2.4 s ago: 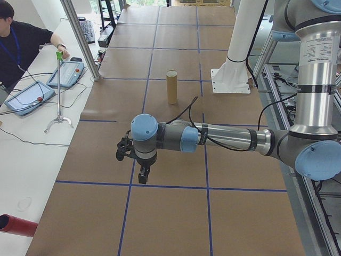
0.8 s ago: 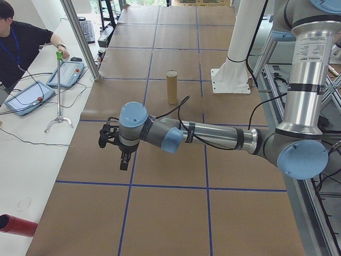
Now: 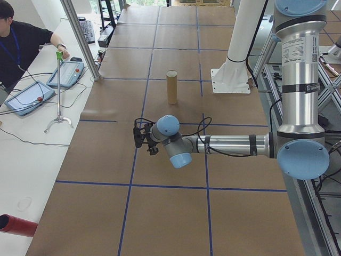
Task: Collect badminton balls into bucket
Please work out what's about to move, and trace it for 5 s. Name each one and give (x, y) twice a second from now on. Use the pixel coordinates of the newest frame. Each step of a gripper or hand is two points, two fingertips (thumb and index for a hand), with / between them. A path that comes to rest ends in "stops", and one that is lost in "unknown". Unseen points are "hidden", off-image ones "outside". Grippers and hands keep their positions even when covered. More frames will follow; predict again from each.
white shuttlecock: hidden hidden (151, 132) (151, 131) (150, 130) (154, 126) (161, 120) (157, 103) (152, 86) (159, 73) (165, 63)
black robot gripper: (151, 155)/(156, 152) (150, 143)/(155, 140) (150, 134)/(153, 131) (150, 134)/(153, 130) (150, 133)/(153, 130) (154, 128)/(157, 125) (161, 120)/(165, 118) (156, 102)/(160, 100) (150, 84)/(155, 82) (157, 71)/(161, 68) (163, 61)/(167, 57)
person's hand: (60, 52)/(63, 58) (60, 52)/(63, 58) (60, 52)/(63, 58) (60, 52)/(63, 58) (60, 52)/(63, 58) (60, 52)/(64, 58) (60, 52)/(64, 57) (60, 51)/(65, 55) (56, 49)/(62, 51) (36, 37)/(38, 36) (20, 28)/(18, 23)

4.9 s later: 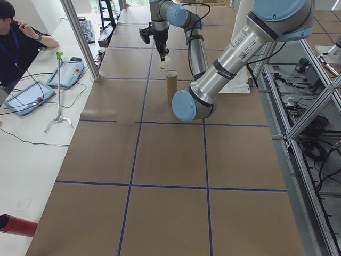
white shuttlecock: (165, 63) (168, 65) (172, 67) (172, 69) (172, 72) stops
black robot gripper: (163, 61)/(166, 57) (166, 63)/(169, 59) (170, 65)/(172, 61) (171, 66)/(173, 62) (172, 66)/(174, 62) (162, 72)/(164, 69) (150, 80)/(151, 77) (141, 103)/(143, 100) (136, 139)/(138, 136) (131, 173)/(134, 170) (136, 181)/(139, 179)

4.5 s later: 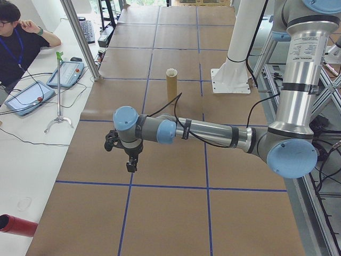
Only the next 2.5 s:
black robot gripper: (131, 172)/(134, 170) (136, 181)/(139, 178) (142, 189)/(144, 186) (143, 193)/(145, 189) (140, 190)/(142, 188) (137, 188)/(139, 186)
person's hand: (22, 26)/(17, 21) (21, 31)/(16, 27) (19, 36)/(16, 32) (18, 35)/(15, 30) (15, 27)/(13, 20) (13, 18)/(10, 9)

